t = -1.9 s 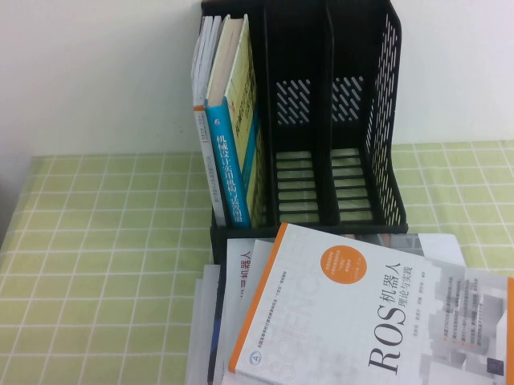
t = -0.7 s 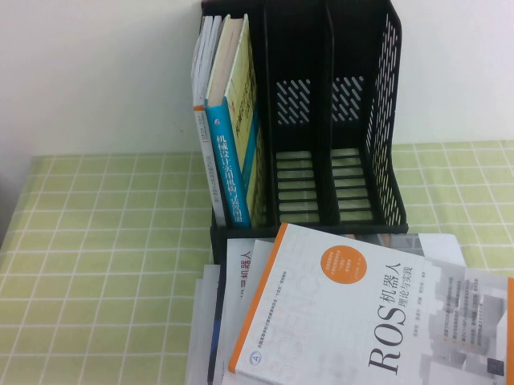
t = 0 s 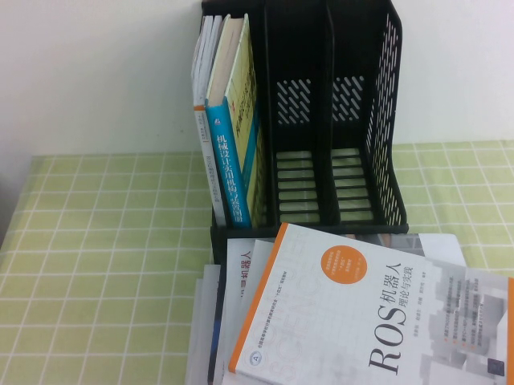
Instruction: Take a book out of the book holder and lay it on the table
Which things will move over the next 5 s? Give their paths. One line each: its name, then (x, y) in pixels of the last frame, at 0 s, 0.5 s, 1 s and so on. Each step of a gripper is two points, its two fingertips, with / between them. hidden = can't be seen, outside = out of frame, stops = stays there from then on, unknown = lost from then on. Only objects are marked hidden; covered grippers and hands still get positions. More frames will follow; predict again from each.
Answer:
yellow and blue book: (235, 122) (235, 122) (235, 122) (235, 122) (235, 122) (235, 122) (235, 122) (241, 121) (254, 121) (260, 121) (259, 120)
thin white book: (210, 119) (210, 119) (210, 119) (210, 119) (210, 119) (210, 119) (210, 119) (213, 119) (221, 119) (232, 120) (235, 120)
left gripper: outside outside outside (131, 139)/(127, 119) (232, 157)/(230, 138) (284, 141)/(278, 115) (230, 105)/(229, 64) (226, 118)/(221, 88) (253, 124)/(247, 91) (275, 131)/(266, 92) (274, 127)/(268, 85)
right gripper: outside outside outside outside (455, 99)/(509, 146) (451, 91)/(500, 140) (449, 93)/(500, 142) (447, 95)/(500, 145) (447, 95)/(500, 145) (441, 99)/(496, 150) (320, 164)/(344, 203)

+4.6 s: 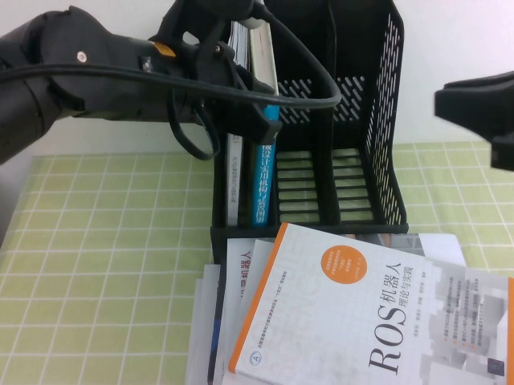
yellow and blue book: (261, 121) (259, 120) (255, 120) (251, 118) (248, 117) (250, 115) (305, 70) (349, 56) (389, 71) (408, 151) (394, 258)
thin white book: (235, 120) (234, 120) (230, 120) (221, 120) (214, 120) (217, 120) (223, 120) (232, 120) (244, 122) (254, 124) (255, 124)
left gripper: (279, 132)/(271, 91) (273, 126)/(267, 83) (248, 110)/(239, 74) (246, 115)/(233, 76) (236, 115)/(221, 76) (196, 99)/(188, 66) (178, 93)/(171, 60) (136, 118)/(138, 85) (90, 216)/(109, 170) (69, 332)/(104, 264) (64, 346)/(101, 275)
right gripper: (435, 103)/(492, 153) (292, 180)/(308, 215) (245, 166)/(249, 198) (254, 155)/(237, 182) (262, 144)/(229, 167) (265, 136)/(232, 156) (348, 39)/(322, 47) (383, 2)/(363, 9) (411, 30)/(399, 47) (418, 129)/(414, 159) (361, 247)/(363, 277)

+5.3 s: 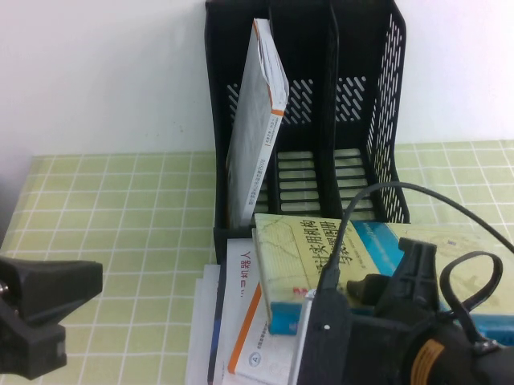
yellow and blue book: (394, 278) (369, 341) (372, 351) stops
white and orange ROS book: (374, 325) (368, 346) stops
left gripper: (64, 346)/(101, 276) (66, 361)/(104, 289) outside outside outside outside outside outside outside outside outside
right gripper: (349, 287)/(353, 314) (309, 297)/(313, 337) outside outside (447, 302)/(443, 314) outside outside outside outside outside outside

